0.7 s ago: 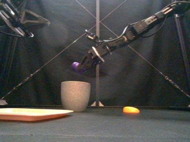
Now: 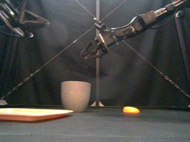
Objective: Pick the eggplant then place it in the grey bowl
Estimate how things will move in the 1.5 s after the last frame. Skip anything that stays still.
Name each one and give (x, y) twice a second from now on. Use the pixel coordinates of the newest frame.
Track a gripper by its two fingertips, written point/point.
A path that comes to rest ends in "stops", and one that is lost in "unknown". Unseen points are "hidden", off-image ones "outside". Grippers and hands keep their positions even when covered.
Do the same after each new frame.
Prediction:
right gripper: (81, 57)/(85, 59) (115, 10)/(112, 22) (158, 1)/(147, 15) (163, 7)/(151, 22)

